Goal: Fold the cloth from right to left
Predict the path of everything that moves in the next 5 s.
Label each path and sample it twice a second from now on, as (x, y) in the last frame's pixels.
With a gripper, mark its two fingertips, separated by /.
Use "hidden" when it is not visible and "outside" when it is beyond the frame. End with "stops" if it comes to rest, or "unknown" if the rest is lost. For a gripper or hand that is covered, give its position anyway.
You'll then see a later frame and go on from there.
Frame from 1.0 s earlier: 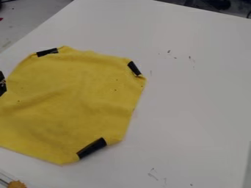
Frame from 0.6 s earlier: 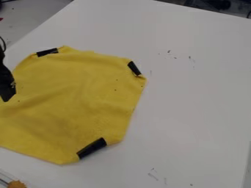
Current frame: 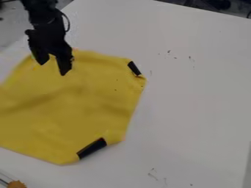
yellow cloth with black tape: (66, 102) (66, 102) (66, 102) (66, 102) (69, 101) (67, 101) (63, 102) (57, 104) (52, 105) stops
black robot gripper: (42, 64)/(63, 75) (92, 54)/(114, 64) (115, 52)/(139, 58) (122, 66)/(146, 70) (131, 69)/(144, 71) (128, 68)/(134, 69) (106, 59)/(111, 60) (69, 75)/(75, 74) (47, 82)/(54, 80) (31, 79)/(50, 77) (20, 73)/(44, 75)

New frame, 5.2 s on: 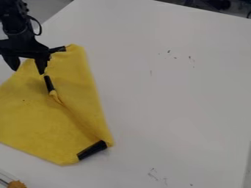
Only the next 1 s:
black robot gripper: (15, 71)/(41, 74) (32, 72)/(59, 75) (29, 82)/(55, 83)

